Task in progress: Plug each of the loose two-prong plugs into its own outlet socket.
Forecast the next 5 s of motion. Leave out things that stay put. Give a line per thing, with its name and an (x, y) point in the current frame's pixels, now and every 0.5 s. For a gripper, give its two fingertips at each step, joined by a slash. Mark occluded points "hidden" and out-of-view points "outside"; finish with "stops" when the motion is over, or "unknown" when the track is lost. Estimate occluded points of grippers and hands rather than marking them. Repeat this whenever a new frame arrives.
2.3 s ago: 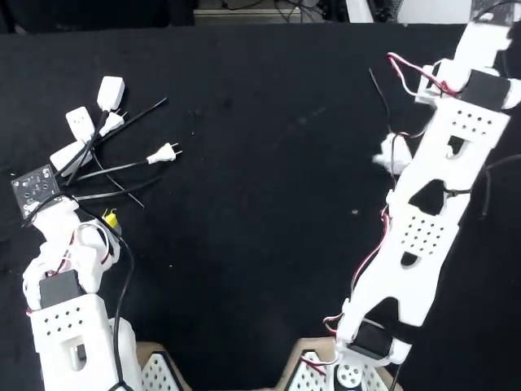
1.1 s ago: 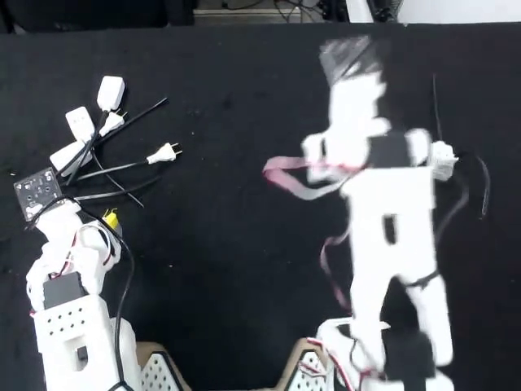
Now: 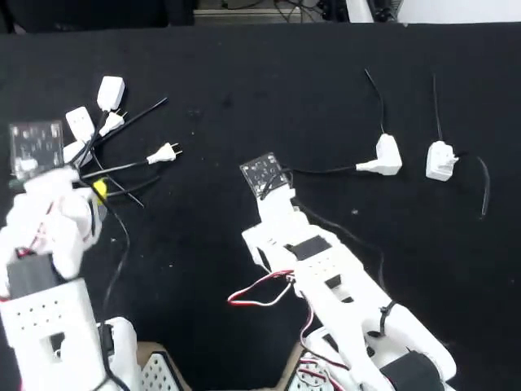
white outlet socket with black cord: (71, 157) (71, 157) (71, 157) (75, 159) (93, 168) (98, 167) (99, 165) hidden hidden hidden hidden
white outlet socket with black cord: (81, 124) (81, 124) (81, 124) (83, 124) (92, 127) (94, 127) (94, 127) hidden hidden hidden hidden
white outlet socket with black cord: (111, 93) (111, 93) (111, 93) (110, 93) (108, 96) (107, 96) (107, 96) (105, 96) (102, 96) stops
white two-prong plug with black cord: (112, 123) (112, 123) (112, 123) (114, 125) (121, 138) (123, 140) (122, 141) (119, 143) (115, 145) stops
white two-prong plug with black cord: (164, 154) (164, 154) (164, 154) (166, 155) (175, 160) stops
white two-prong plug with black cord: hidden hidden (47, 203) (47, 203) hidden hidden hidden hidden hidden (51, 223) (51, 223)
left gripper: (88, 185)/(102, 182) (69, 166)/(87, 162) (51, 146)/(71, 142) (55, 152)/(75, 147) (79, 182)/(99, 182) (88, 181)/(107, 180) (88, 179)/(106, 175) (71, 202)/(88, 198) (53, 224)/(70, 221) (50, 245)/(67, 242) (107, 255)/(125, 255)
right gripper: (267, 237)/(276, 233) (267, 237)/(276, 233) (266, 237)/(275, 233) (266, 237)/(275, 233) (266, 237)/(275, 233) (266, 237)/(275, 233) (267, 237)/(276, 233) (271, 236)/(280, 232) (275, 235)/(284, 231) (279, 233)/(288, 230) (288, 231)/(297, 228)

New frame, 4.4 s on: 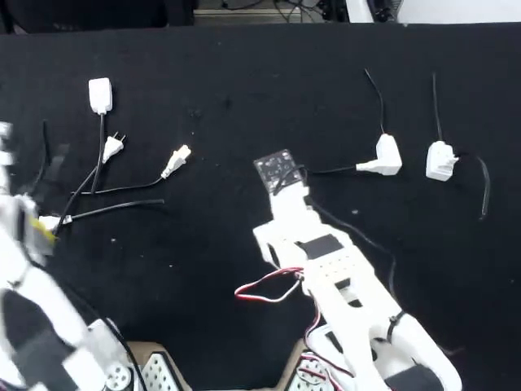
white outlet socket with black cord: hidden hidden (169, 277) (174, 275) (181, 272) (187, 269) (207, 273) (234, 281) (240, 283) stops
left gripper: (39, 243)/(55, 239) (96, 253)/(113, 252) (153, 263)/(172, 265) (164, 258)/(180, 260) (162, 250)/(175, 251) (161, 242)/(171, 241) (185, 259)/(194, 260) (214, 276)/(222, 278) (219, 240)/(230, 242) (225, 214)/(241, 215) (232, 208)/(244, 208)
right gripper: (278, 234)/(287, 231) (286, 231)/(295, 228) (295, 229)/(304, 226) (296, 228)/(306, 226) (296, 228)/(306, 226) (296, 228)/(306, 226) (311, 224)/(320, 223) (325, 221)/(335, 221) stops

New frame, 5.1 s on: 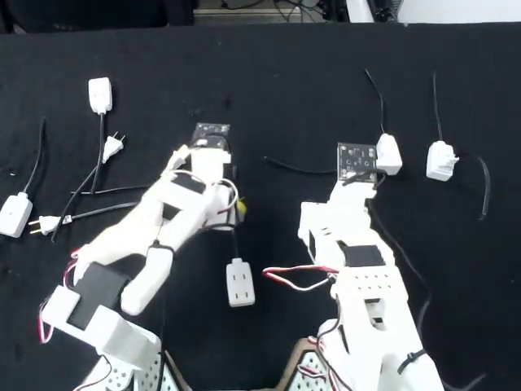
white outlet socket with black cord: (240, 283) (238, 283) (237, 284) (235, 284) (234, 285) (232, 285) (234, 286) (248, 290) (254, 292) (256, 288) (259, 281)
left gripper: (234, 208)/(244, 208) (209, 207)/(219, 207) (184, 207)/(194, 206) (162, 210)/(172, 209) (153, 231)/(163, 229) (143, 251)/(154, 249) (146, 269)/(157, 268) (200, 276)/(208, 278) (204, 264)/(203, 264) (207, 263)/(204, 263) (231, 279)/(235, 281)
right gripper: (328, 221)/(338, 221) (328, 221)/(338, 221) (328, 221)/(338, 221) (328, 221)/(338, 221) (328, 221)/(338, 221) (328, 221)/(338, 221) (329, 221)/(339, 221) (333, 220)/(343, 221) (336, 220)/(345, 221) (340, 219)/(350, 220) (346, 218)/(355, 220)

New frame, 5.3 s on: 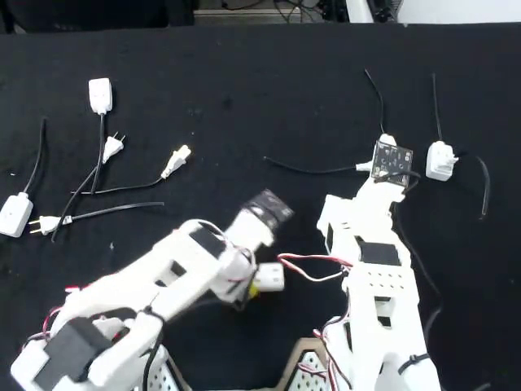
white outlet socket with black cord: (261, 277) (252, 252) (249, 247) hidden hidden hidden (209, 242) stops
left gripper: (245, 289)/(254, 292) (206, 246)/(215, 248) (230, 238)/(239, 240) (272, 236)/(281, 243) (263, 225)/(272, 235) (229, 211)/(237, 221) (194, 197)/(203, 208) (125, 209)/(141, 212) (68, 229)/(91, 225) (61, 224)/(77, 222) (57, 207)/(65, 205)

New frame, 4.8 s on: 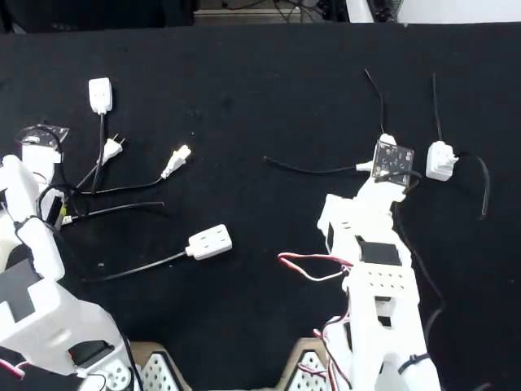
white two-prong plug with black cord: (111, 150) (105, 155) hidden hidden hidden hidden hidden (98, 173) hidden hidden (252, 261)
left gripper: (58, 218)/(65, 215) (56, 192)/(65, 189) (78, 196)/(87, 196) (97, 196)/(107, 195) (93, 186)/(103, 186) (91, 179)/(101, 179) (92, 172)/(102, 172) (114, 177)/(124, 178) (208, 227)/(218, 231) (238, 250)/(247, 253) (176, 218)/(186, 219)
right gripper: (349, 218)/(359, 219) (349, 218)/(359, 219) (349, 218)/(359, 219) (349, 218)/(359, 219) (349, 218)/(359, 219) (349, 218)/(359, 219) (349, 218)/(359, 219) (349, 218)/(359, 219) (351, 218)/(360, 219) (349, 219)/(359, 221) (315, 223)/(325, 222)

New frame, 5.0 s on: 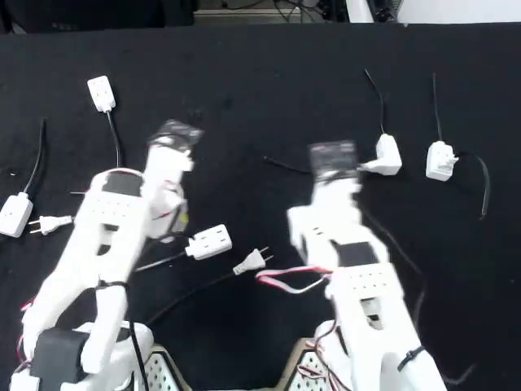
white two-prong plug with black cord: (252, 261) (252, 261) hidden hidden hidden (249, 261) hidden hidden hidden hidden (279, 248)
left gripper: (176, 218)/(186, 219) (133, 234)/(142, 235) (124, 233)/(133, 233) stops
right gripper: (315, 223)/(325, 222) (265, 259)/(274, 252) (254, 270)/(266, 261) (239, 279)/(253, 266) (242, 275)/(253, 260) (245, 270)/(253, 255) (248, 267)/(254, 253) (251, 264)/(256, 252) (255, 262)/(258, 251) (265, 259)/(268, 247) (276, 257)/(278, 244)

